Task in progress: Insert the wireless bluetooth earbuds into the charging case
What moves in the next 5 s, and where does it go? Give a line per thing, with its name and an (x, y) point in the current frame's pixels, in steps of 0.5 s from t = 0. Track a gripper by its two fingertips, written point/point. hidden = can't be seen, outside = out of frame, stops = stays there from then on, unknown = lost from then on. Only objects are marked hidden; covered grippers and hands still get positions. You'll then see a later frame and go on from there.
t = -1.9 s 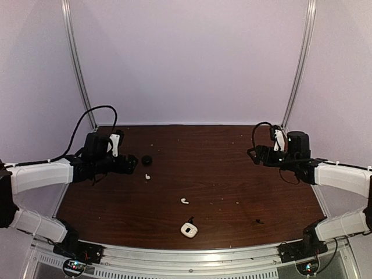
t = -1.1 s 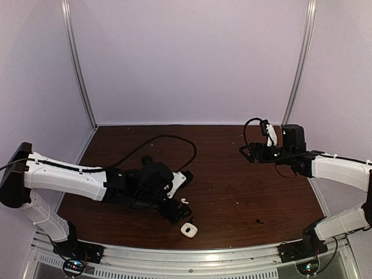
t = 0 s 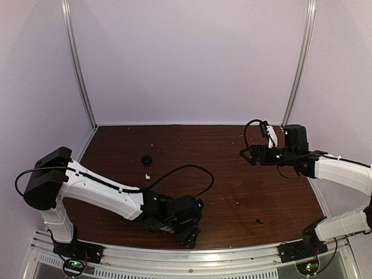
white charging case: hidden hidden hidden (199, 160) (208, 156) (212, 150) (214, 148) (214, 148) (218, 147) (227, 143) (231, 144)
robot's left gripper: (181, 225)/(197, 237) (181, 223)/(194, 233) (184, 206)/(197, 213) (194, 161)/(207, 162) (206, 159)/(217, 156) (211, 154)/(221, 149) (212, 152)/(222, 146) (213, 152)/(222, 145) (212, 152)/(224, 145) (202, 151)/(217, 147) (196, 141)/(201, 156)
robot's right gripper: (240, 153)/(254, 151) (241, 154)/(255, 152) (241, 157)/(254, 155) (226, 175)/(237, 171) (214, 170)/(226, 164) (213, 159)/(226, 155) (212, 153)/(224, 151) (212, 151)/(220, 149) (215, 149)/(220, 148) (224, 151)/(228, 149) (229, 151)/(232, 147)

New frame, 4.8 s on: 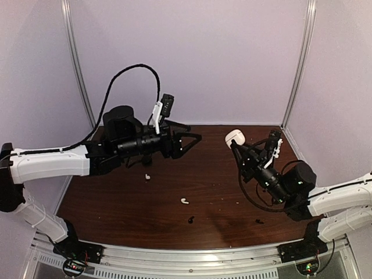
white charging case: (235, 139) (224, 155) (219, 163) (219, 165) (218, 168) (216, 172) (214, 174) (214, 179) (214, 180) (213, 182) (216, 180)
robot's left gripper: (192, 128)/(202, 137) (206, 155)/(208, 172) (212, 161)/(213, 174) (215, 162)/(216, 172) (216, 167)/(216, 173) (214, 168)/(214, 174) (210, 173)/(210, 179) (211, 176)/(211, 182) (211, 177)/(211, 183) (210, 179)/(210, 185) (210, 174)/(210, 183)
robot's right gripper: (232, 144)/(235, 142) (222, 164)/(224, 159) (218, 170)/(219, 165) (217, 171)/(218, 166) (216, 175)/(218, 164) (215, 184)/(218, 169) (211, 188)/(213, 178) (211, 190)/(212, 181) (211, 190)/(212, 181) (211, 189)/(212, 182) (213, 187)/(213, 181)

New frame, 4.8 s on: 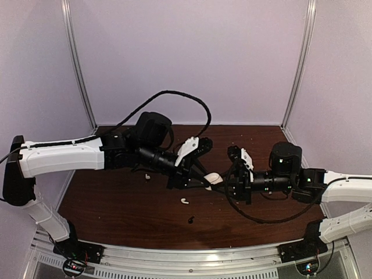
white charging case: (213, 182) (220, 176) (226, 170) (231, 166) (234, 166) (236, 166) (236, 166) (236, 166) (235, 166) (228, 174) (218, 184)
white earbud: (184, 201) (184, 201) (184, 201) (184, 201) (184, 201) (184, 201) (184, 201) (184, 201) (183, 201) (186, 196) (190, 190)
robot's left gripper: (210, 177)/(210, 185) (207, 165)/(208, 174) (195, 156)/(198, 166) (175, 169)/(181, 175) (170, 194)/(178, 197) (179, 197)/(186, 199) (180, 198)/(186, 199) (184, 200)/(188, 201) (183, 199)/(186, 200) (175, 184)/(177, 186) (166, 178)/(172, 183)
robot's right gripper: (211, 188)/(212, 182) (215, 185)/(216, 180) (220, 185)/(221, 179) (231, 175)/(232, 169) (232, 177)/(234, 171) (234, 174)/(236, 168) (234, 174)/(236, 168) (235, 174)/(236, 168) (234, 173)/(236, 168) (225, 184)/(227, 179) (216, 194)/(217, 190)

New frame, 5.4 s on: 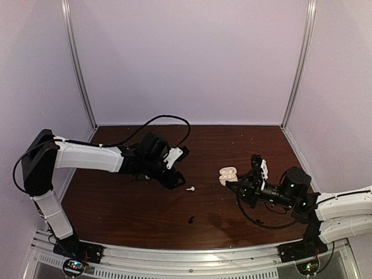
white charging case: (228, 176) (237, 172) (237, 173) (238, 172) (237, 173) (237, 173) (237, 173) (238, 172) (233, 172) (227, 163) (218, 155)
white earbud: (191, 189) (191, 189) (191, 189) (180, 194) (156, 209) (151, 215) (150, 215) (150, 214) hidden hidden (185, 145)
robot's left gripper: (177, 175)/(185, 183) (189, 178)/(194, 185) (192, 185)/(195, 190) (187, 189)/(188, 191) (155, 210)/(157, 213) (153, 212)/(158, 217) (152, 212)/(156, 216) (153, 212)/(155, 215) (161, 188)/(164, 190) (170, 153)/(173, 156) (184, 139)/(186, 142)
robot's right gripper: (227, 183)/(229, 179) (235, 178)/(237, 174) (235, 180)/(237, 176) (236, 179)/(238, 175) (236, 180)/(237, 176) (235, 180)/(237, 176) (236, 180)/(237, 176) (236, 180)/(238, 176) (232, 179)/(234, 174) (225, 171)/(227, 165) (216, 163)/(219, 156)

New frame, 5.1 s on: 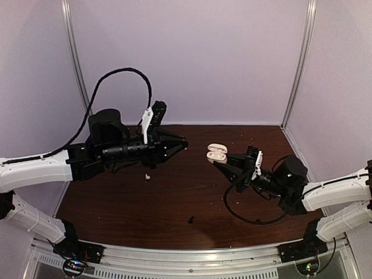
white charging case: (217, 153) (210, 163) (209, 163) (212, 155) (214, 152) (216, 151) (215, 151) (216, 151) (218, 152) (219, 154) (217, 167)
white earbud: (185, 145) (191, 155) (196, 154) (199, 146) (202, 146) (205, 147) (207, 149) (209, 149) (211, 152) (210, 152) (205, 166)
robot's left gripper: (186, 140)/(188, 143) (194, 152)/(194, 157) (197, 148)/(198, 152) (199, 136)/(201, 139) (203, 139)/(205, 141) (205, 141)/(208, 143) (209, 141)/(211, 142) (209, 140)/(212, 142) (209, 143)/(215, 148) (201, 138)/(210, 158) (184, 137)/(186, 172)
robot's right gripper: (214, 162)/(217, 156) (208, 173)/(209, 166) (209, 167)/(211, 161) (210, 161)/(214, 155) (211, 159)/(215, 154) (211, 158)/(216, 153) (210, 159)/(214, 154) (210, 158)/(215, 153) (212, 159)/(217, 154) (214, 162)/(218, 156) (215, 179)/(216, 172)

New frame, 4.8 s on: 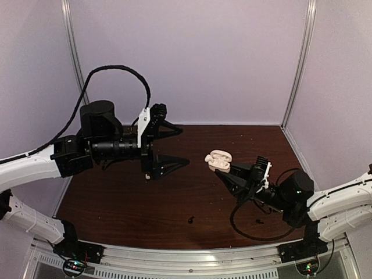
white charging case: (220, 161) (210, 180) (204, 189) (202, 188) (202, 187) (208, 187) (206, 193) (204, 197) (202, 197) stops
white earbud: (208, 159) (198, 181) (192, 192) (191, 191) (191, 189) (196, 189) (194, 197) (192, 202) (191, 203) stops
robot's left gripper: (184, 131)/(190, 162) (188, 147)/(185, 184) (195, 160)/(188, 195) (197, 163)/(190, 195) (197, 162)/(191, 194) (182, 152)/(177, 187) (191, 186)/(182, 211) (193, 198)/(186, 211) (193, 199)/(188, 209) stops
robot's right gripper: (216, 170)/(219, 164) (211, 192)/(211, 184) (203, 200)/(202, 192) (202, 199)/(201, 191) (202, 198)/(201, 190) (211, 196)/(209, 189) (208, 204)/(206, 198) (206, 205)/(203, 200) (205, 207)/(202, 201) (202, 206)/(199, 201) (201, 206)/(198, 201)

